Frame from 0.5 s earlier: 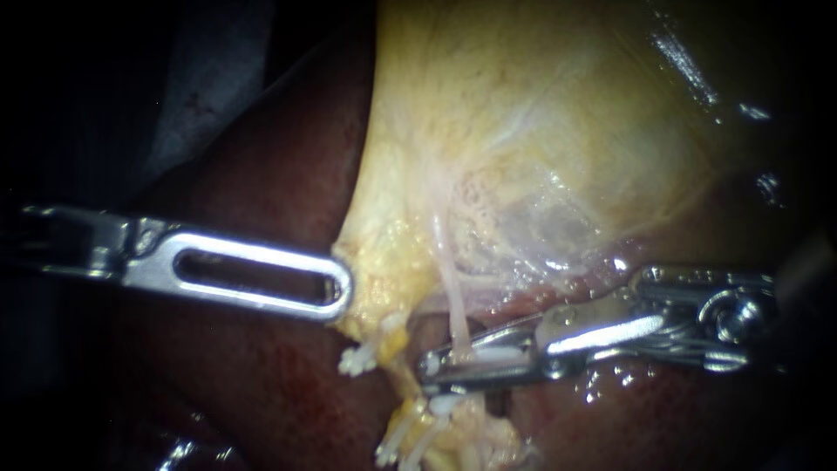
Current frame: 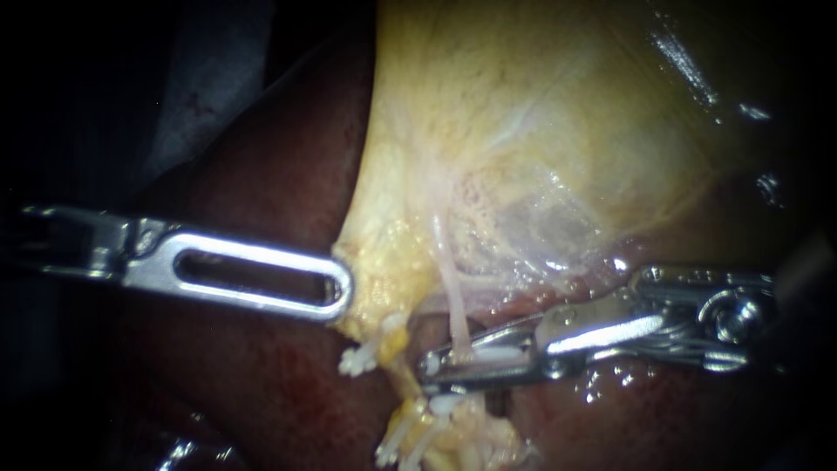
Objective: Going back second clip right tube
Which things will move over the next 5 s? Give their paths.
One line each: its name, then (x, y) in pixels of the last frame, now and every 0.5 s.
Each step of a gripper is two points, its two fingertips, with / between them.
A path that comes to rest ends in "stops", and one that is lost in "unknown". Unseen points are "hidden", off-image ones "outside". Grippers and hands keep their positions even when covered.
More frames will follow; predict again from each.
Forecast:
thin pink tube: (454, 298) (456, 292) (459, 285) (455, 296) (454, 301) (456, 297) (460, 296) (456, 298) (456, 298) (459, 298) (479, 303)
left gripper: (353, 288)/(349, 296) (353, 288)/(349, 296) (353, 288)/(349, 296) (353, 288)/(349, 296) (354, 289)/(351, 297) (354, 289)/(351, 297) (356, 289)/(352, 297) (354, 289)/(351, 297) (354, 289)/(351, 297) (356, 283)/(352, 290) (416, 309)/(412, 317)
right gripper: (424, 360)/(422, 385) (426, 345)/(431, 396) (429, 331)/(439, 408) (418, 343)/(426, 424) (413, 352)/(430, 441) (421, 322)/(439, 411) (454, 318)/(473, 403) (544, 275)/(569, 365) (572, 228)/(594, 326) (562, 224)/(585, 326) (553, 227)/(573, 329)

